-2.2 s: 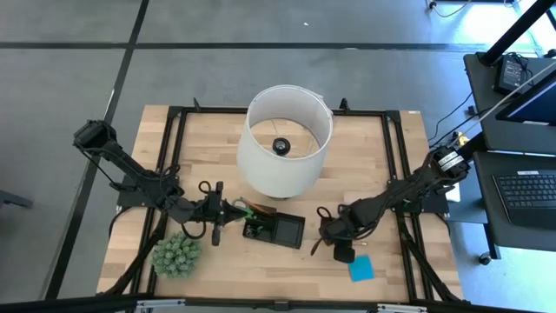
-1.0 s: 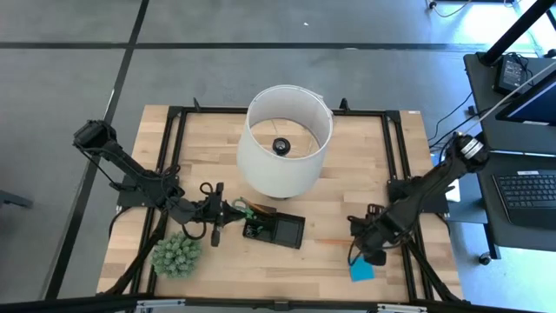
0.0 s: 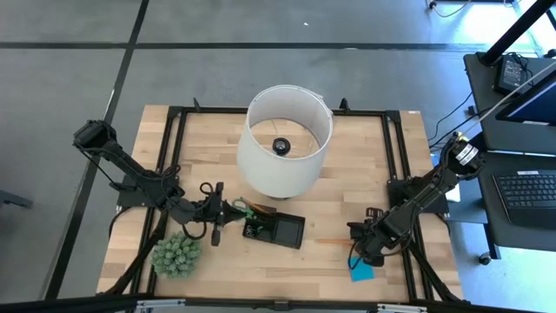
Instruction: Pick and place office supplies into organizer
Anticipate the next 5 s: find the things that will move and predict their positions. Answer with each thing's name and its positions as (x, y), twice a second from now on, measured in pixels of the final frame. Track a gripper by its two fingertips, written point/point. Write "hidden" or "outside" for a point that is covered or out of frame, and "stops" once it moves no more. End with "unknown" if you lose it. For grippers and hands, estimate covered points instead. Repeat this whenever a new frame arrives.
orange pencil: (341, 242) (341, 242) (341, 240) (338, 235) (336, 240) (333, 246) (325, 249) (297, 239) hidden (295, 283) (295, 283)
robot's left gripper: (247, 215)/(247, 215) (247, 214)/(247, 214) (247, 213)/(247, 214) (247, 213)/(247, 214) (247, 213)/(247, 214) (247, 214)/(247, 214) (259, 230)/(257, 239) (270, 245)/(267, 254) (269, 237)/(267, 245) (269, 231)/(267, 240) (267, 240)/(264, 249)
robot's right gripper: (367, 245)/(367, 235) (364, 242)/(364, 234) (364, 241)/(364, 234) (363, 238)/(363, 237) (364, 240)/(364, 239) (368, 252)/(368, 251) (355, 260)/(355, 260) (324, 262)/(324, 261) (307, 255)/(308, 255) (307, 249)/(307, 249) (309, 256)/(310, 253)

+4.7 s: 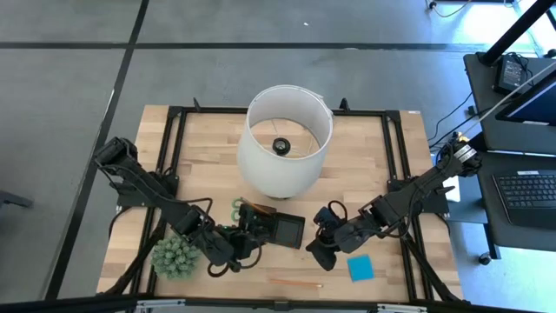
orange pencil: (295, 283) (295, 283) (295, 283) (295, 283) (295, 283) (295, 283) (295, 281) (295, 277) (284, 264) (273, 252) (268, 247)
robot's left gripper: (268, 232)/(266, 241) (266, 244)/(262, 253) (264, 247)/(261, 256) (264, 247)/(261, 256) (264, 247)/(261, 256) (264, 247)/(261, 256) (264, 247)/(261, 256) (263, 248)/(260, 258) (262, 253)/(258, 262) (259, 252)/(255, 262) (256, 244)/(253, 256)
robot's right gripper: (307, 250)/(307, 249) (299, 266)/(300, 258) (308, 275)/(309, 261) (320, 298)/(321, 284) (322, 294)/(324, 281) (324, 291)/(324, 285) (324, 287)/(324, 287) (330, 281)/(330, 281) (316, 272)/(316, 271) (304, 256)/(304, 256) (297, 255)/(297, 255)

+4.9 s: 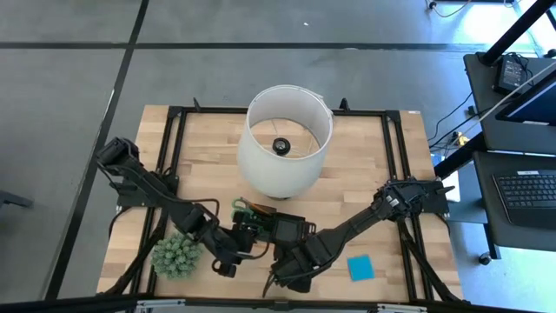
orange pencil: (268, 248) (267, 246) (266, 246) (264, 247) (260, 251) (257, 254) (258, 251) (259, 247) (260, 243) (262, 238) (264, 235)
robot's left gripper: (257, 243)/(254, 256) (256, 245)/(254, 256) (258, 245)/(257, 251) (254, 253)/(254, 254) (251, 254)/(251, 255) (255, 252)/(255, 252) (261, 248)/(260, 249) (260, 250)/(260, 250) (262, 246)/(262, 246) (259, 240)/(259, 241) (261, 236)/(260, 237)
robot's right gripper: (297, 256)/(298, 256) (294, 256)/(294, 256) (292, 257)/(292, 257) (291, 261)/(291, 258) (291, 256)/(292, 252) (298, 255)/(299, 251) (299, 241)/(300, 235) (295, 247)/(299, 234) (293, 248)/(294, 234) (290, 243)/(290, 229) (284, 241)/(284, 227)

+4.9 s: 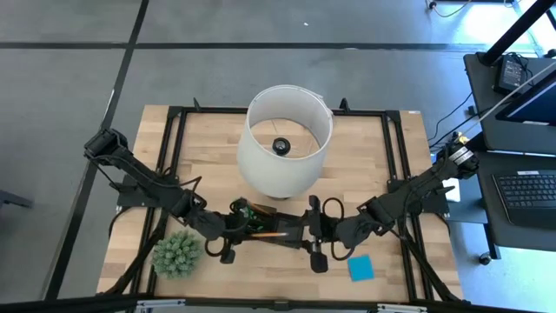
orange pencil: (263, 235) (265, 234) (267, 233) (267, 233) (271, 224) (273, 215) (271, 214) (268, 216) stops
robot's left gripper: (260, 238)/(260, 238) (262, 234)/(262, 234) (263, 235)/(263, 237) (263, 236)/(261, 241) (260, 226)/(259, 235) stops
robot's right gripper: (284, 241)/(284, 227) (284, 239)/(283, 231) (283, 234)/(283, 232) (285, 235)/(285, 233) (286, 226)/(286, 225) (289, 214)/(289, 212) (285, 218)/(285, 216) (281, 221)/(282, 219) (281, 223)/(282, 219) (284, 225)/(285, 215) (302, 241)/(305, 231)

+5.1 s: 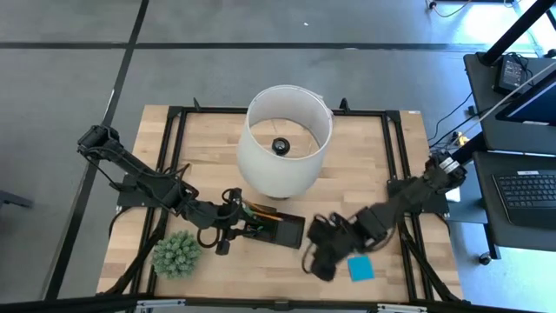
blue sticky note pad: (361, 268) (361, 268) (361, 268) (361, 268) (361, 268) (360, 268) (358, 268) (353, 267) (333, 257) (313, 247) (298, 234)
robot's left gripper: (258, 223)/(256, 232) (262, 230)/(260, 239) (272, 239)/(270, 248) (272, 240)/(271, 248) (273, 239)/(272, 248) (273, 239)/(272, 248) (273, 239)/(272, 248) (273, 239)/(272, 248) (273, 239)/(272, 248) (271, 242)/(270, 250) (265, 252)/(263, 261)
robot's right gripper: (311, 253)/(314, 243) (354, 268)/(361, 262) (367, 266)/(374, 262) (370, 268)/(377, 264) (366, 267)/(372, 263) (363, 266)/(368, 263) (360, 266)/(365, 263) (364, 265)/(364, 265) (358, 272)/(358, 271) (324, 257)/(324, 257) (307, 233)/(307, 233)

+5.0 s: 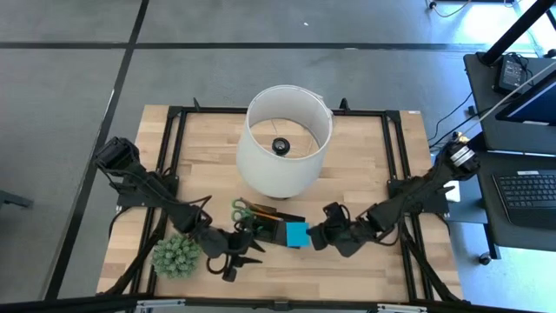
robot's left gripper: (265, 252)/(263, 261) (263, 252)/(260, 261) (257, 251)/(254, 260) (255, 253)/(251, 261) (255, 252)/(251, 260) (255, 252)/(251, 260) (254, 254)/(250, 262) (261, 243)/(259, 252) (264, 220)/(262, 228) (224, 164)/(224, 174) (202, 138)/(204, 146)
robot's right gripper: (307, 233)/(307, 233) (303, 226)/(303, 226) (295, 227)/(295, 227) (295, 229)/(295, 229) (294, 231)/(296, 231) (293, 230)/(297, 230) (300, 227)/(306, 226) (313, 230)/(315, 224) (331, 202)/(330, 194) (338, 175)/(338, 168) (349, 152)/(349, 146)

